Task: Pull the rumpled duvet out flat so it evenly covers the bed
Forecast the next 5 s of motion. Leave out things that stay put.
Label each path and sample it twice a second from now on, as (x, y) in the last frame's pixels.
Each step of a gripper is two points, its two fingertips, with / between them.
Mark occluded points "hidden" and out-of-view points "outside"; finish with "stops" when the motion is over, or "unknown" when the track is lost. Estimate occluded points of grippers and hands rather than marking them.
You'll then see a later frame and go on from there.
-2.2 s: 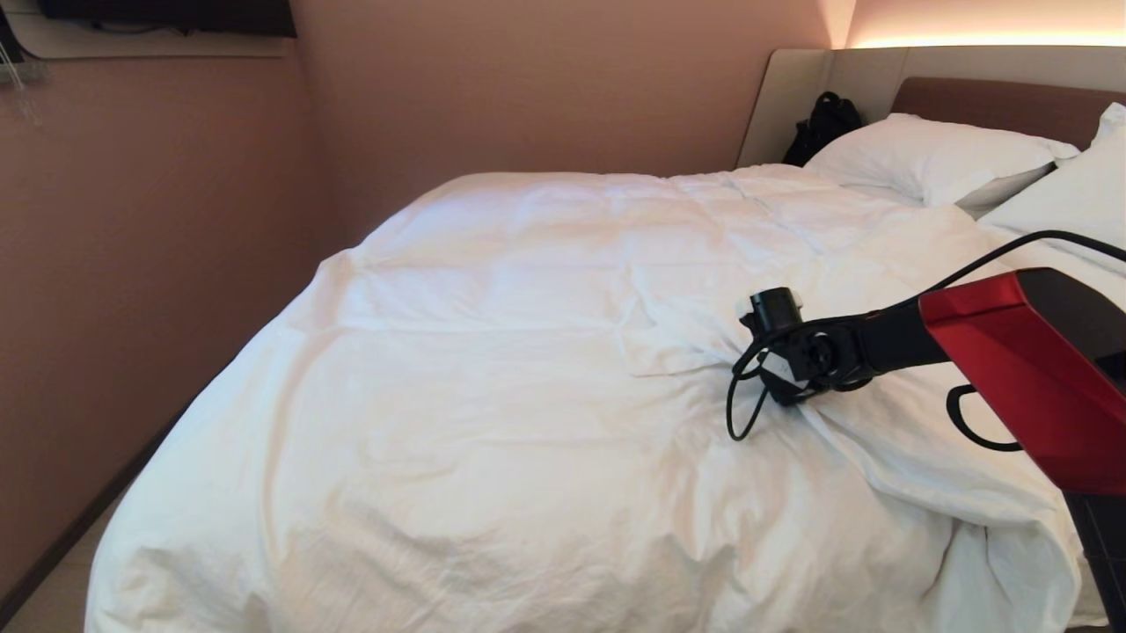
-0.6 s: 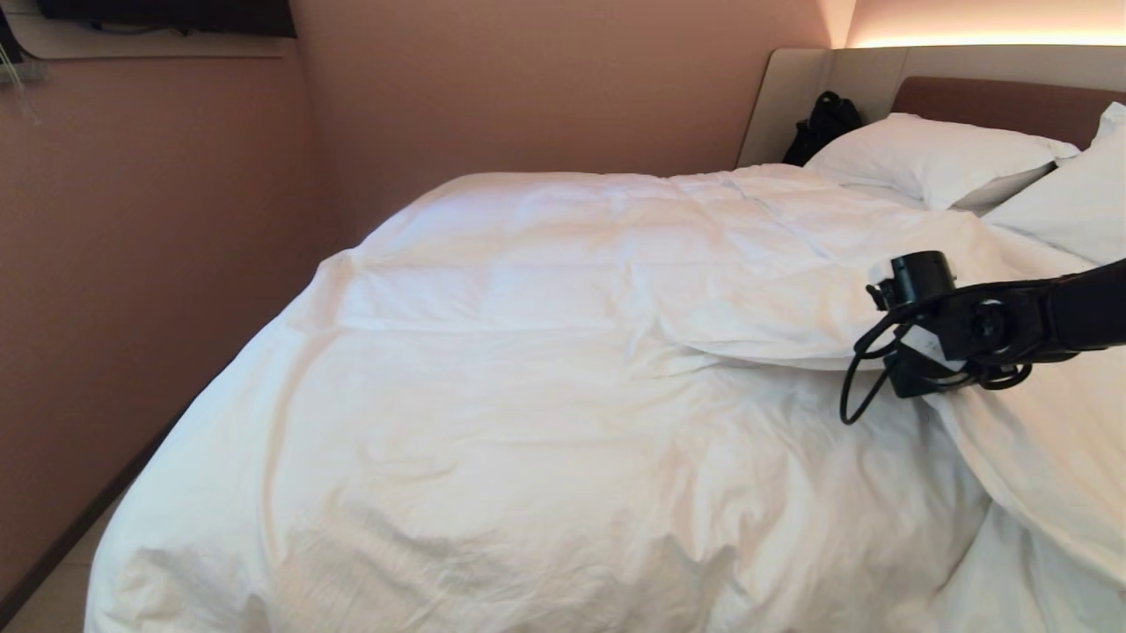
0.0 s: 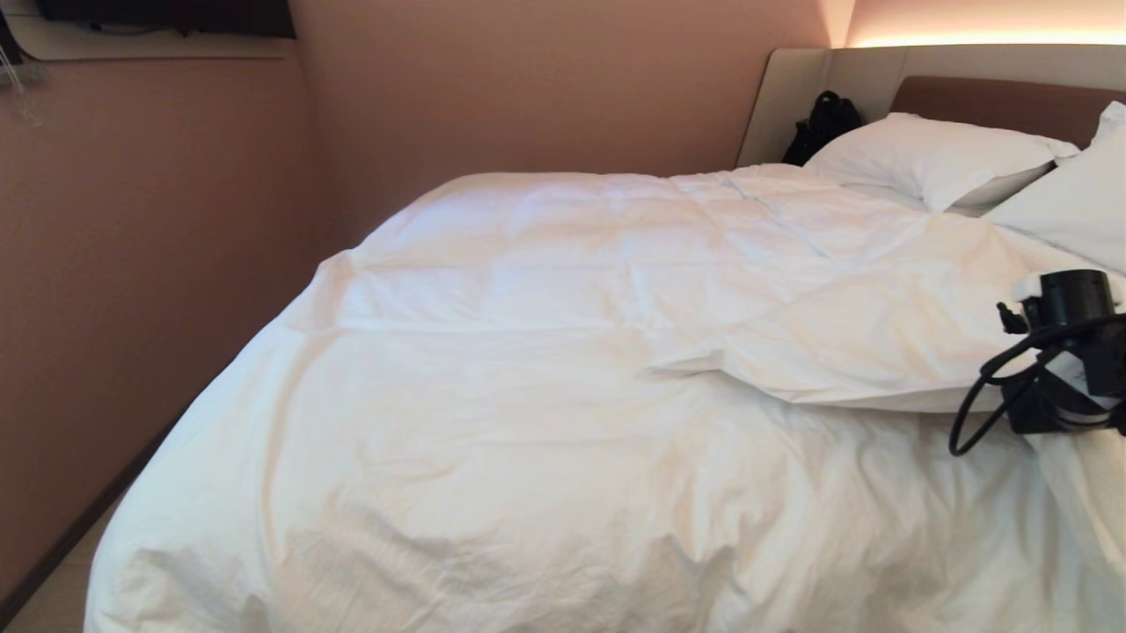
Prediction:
black robot gripper: (996, 392)/(1001, 387) (1072, 442)/(1077, 437) (1089, 459)/(1094, 454) (1068, 466)/(1093, 452) (1048, 473)/(1092, 451) (1022, 482)/(1081, 451) (980, 486)/(1030, 446) (948, 403)/(951, 398) (883, 424)/(886, 419) (877, 440)/(882, 435) (863, 455)/(874, 448)

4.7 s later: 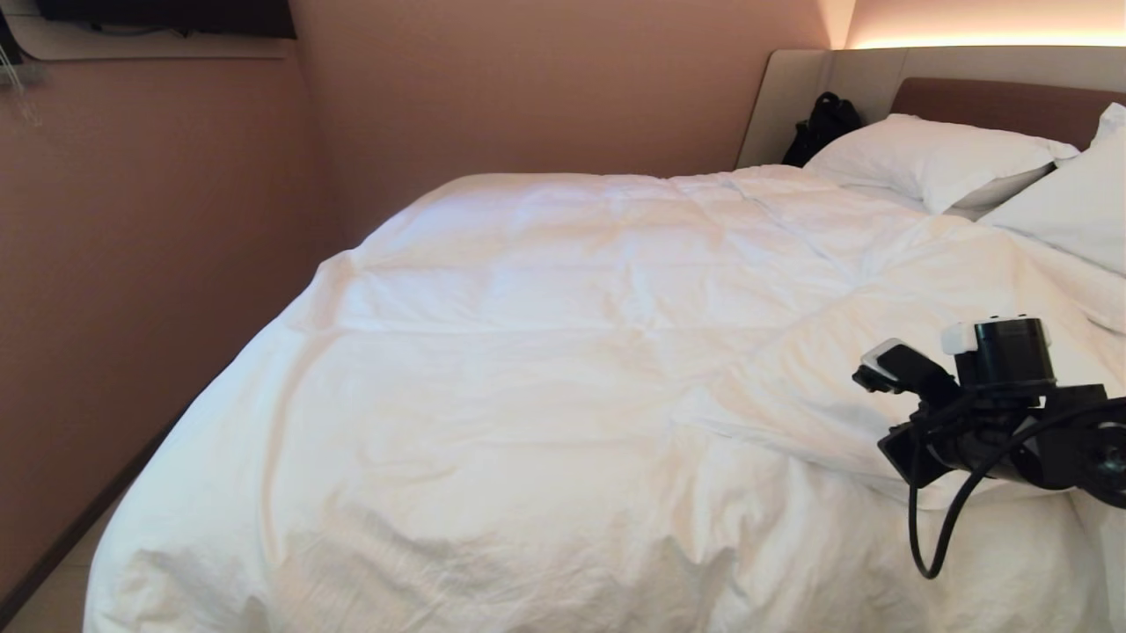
black robot gripper: (878, 445)/(883, 440) (856, 460)/(870, 452) (833, 475)/(857, 464) (824, 479)/(861, 464) (816, 481)/(868, 461) (816, 480)/(869, 459) (818, 479)/(869, 456) (834, 470)/(870, 451) (848, 459)/(866, 446) (851, 449)/(858, 442) (850, 438)/(857, 433)

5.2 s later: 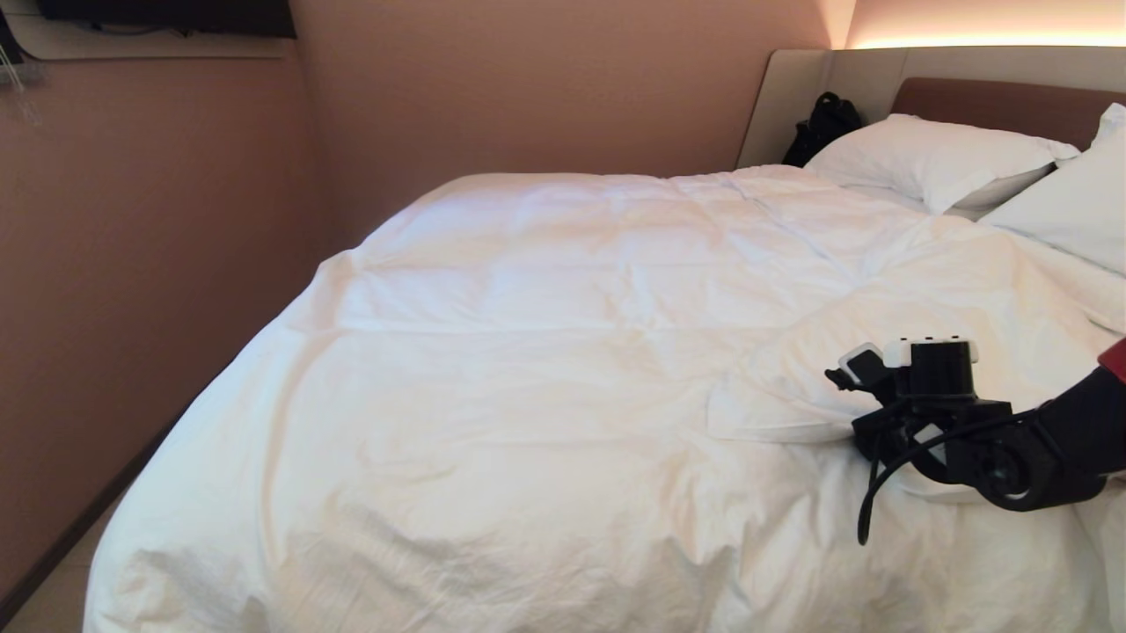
black robot gripper: (850, 434)/(857, 429) (853, 431)/(860, 425) (855, 427)/(862, 422) (894, 405)/(901, 400) (964, 385)/(971, 380) (1075, 369)/(1082, 364) outside outside outside outside outside

